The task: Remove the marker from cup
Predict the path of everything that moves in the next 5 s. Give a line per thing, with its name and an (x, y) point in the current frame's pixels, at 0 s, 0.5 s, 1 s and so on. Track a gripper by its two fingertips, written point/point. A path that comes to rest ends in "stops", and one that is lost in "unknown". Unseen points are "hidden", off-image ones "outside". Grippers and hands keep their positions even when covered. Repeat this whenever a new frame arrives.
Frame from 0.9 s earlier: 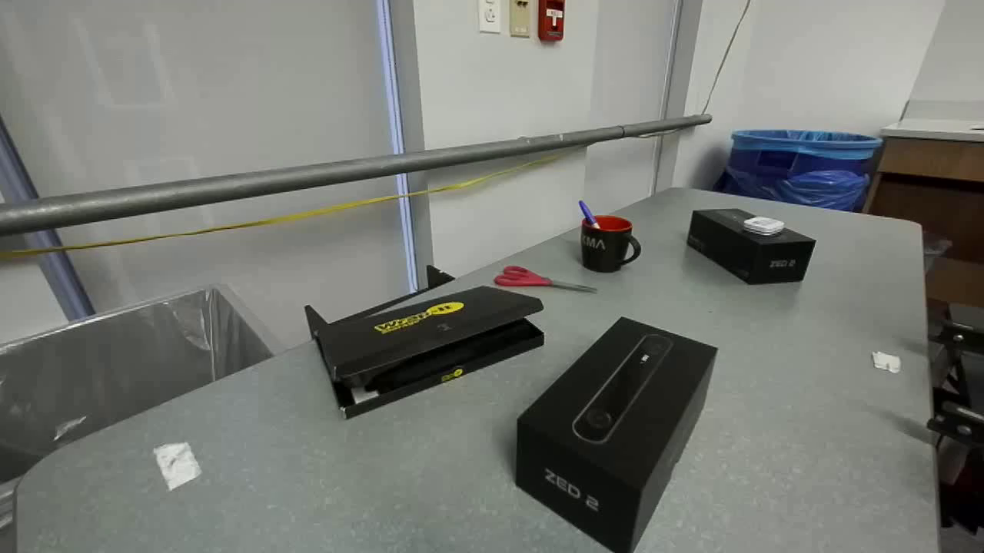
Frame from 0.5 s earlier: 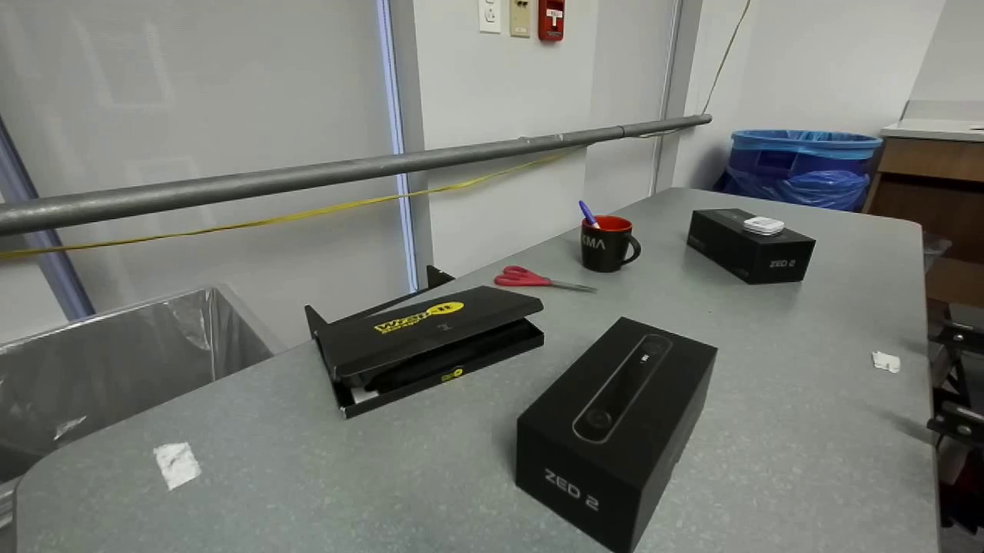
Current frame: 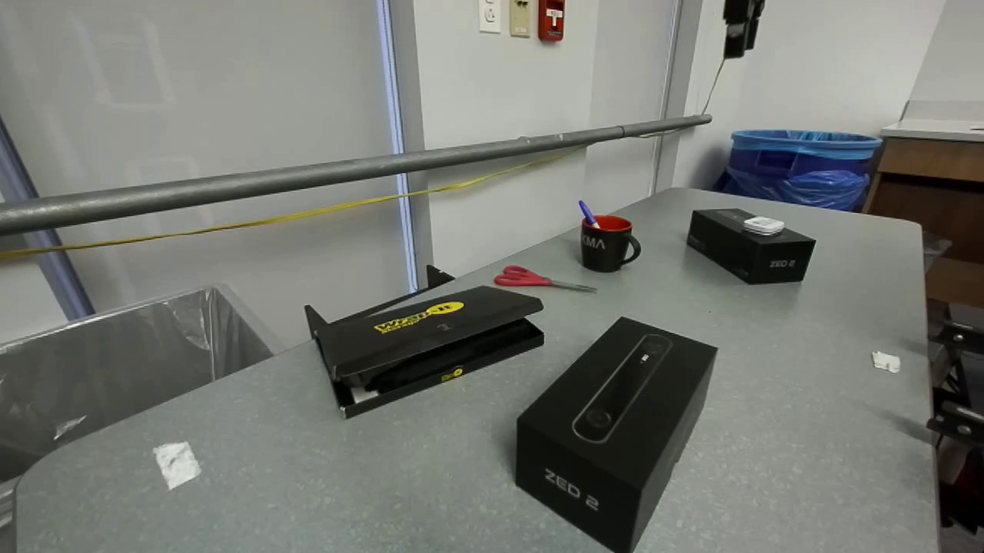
gripper: (746, 47)/(736, 55) (701, 88)/(684, 100) (693, 96)/(676, 109) (646, 158)/(627, 174) (637, 168)/(618, 185) (623, 175)/(603, 192) (604, 188)/(583, 204) (595, 196)/(574, 212) (587, 207)/(572, 218) (579, 215)/(576, 217) (580, 192)/(577, 194)

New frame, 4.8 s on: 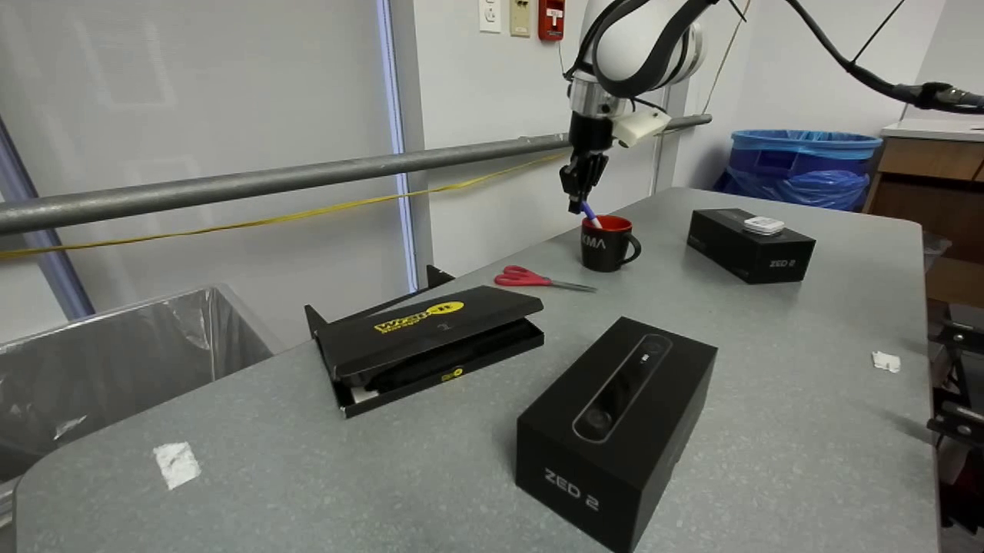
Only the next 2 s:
white marker with blue cap: (601, 229) (639, 232) (676, 236) (690, 269) (701, 306)
gripper: (579, 209)/(576, 212) (595, 157)/(592, 159) (637, 207)/(636, 210) (660, 293)/(660, 297) (659, 295)/(660, 311)

